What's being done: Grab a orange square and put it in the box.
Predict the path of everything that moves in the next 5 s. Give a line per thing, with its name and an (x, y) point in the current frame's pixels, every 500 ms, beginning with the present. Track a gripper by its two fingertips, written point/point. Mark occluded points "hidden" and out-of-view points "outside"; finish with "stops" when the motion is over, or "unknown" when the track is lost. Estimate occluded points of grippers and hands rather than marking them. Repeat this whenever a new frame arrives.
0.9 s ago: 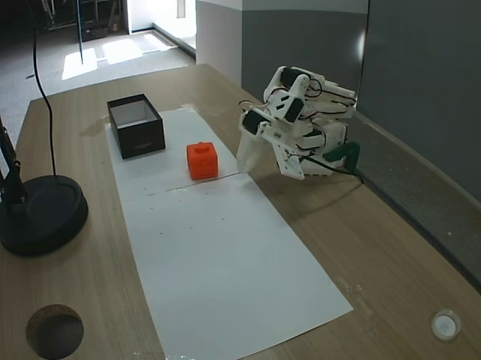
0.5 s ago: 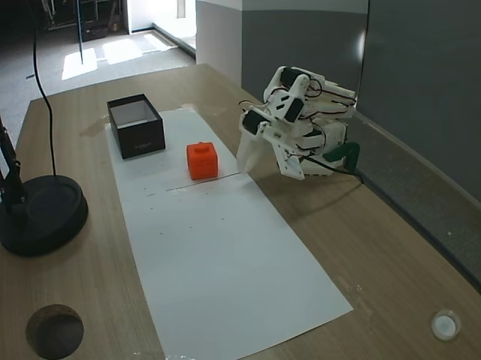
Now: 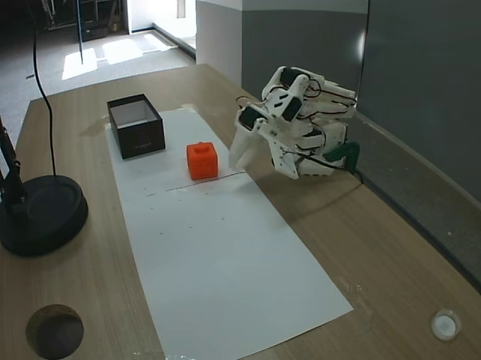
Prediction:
orange cube: (202, 160) (202, 160) (202, 160) (202, 160) (202, 160) (194, 146) (142, 61) (144, 92) (139, 105) (135, 112) (130, 119)
white robot gripper: (231, 166)/(237, 169) (189, 78)/(207, 110) (181, 109)/(210, 129) (174, 139)/(212, 148) (170, 158)/(213, 163) (181, 152)/(205, 151) (131, 60)/(150, 68) (132, 92)/(153, 99) (125, 106)/(147, 111) (140, 73)/(155, 77) (155, 40)/(162, 43)

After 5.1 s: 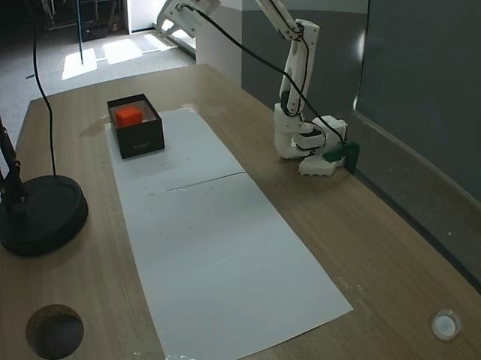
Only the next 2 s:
white robot gripper: (158, 33)/(163, 36) (229, 43)/(233, 47) (235, 64)/(237, 69) (234, 109)/(237, 113) (233, 154)/(238, 156)

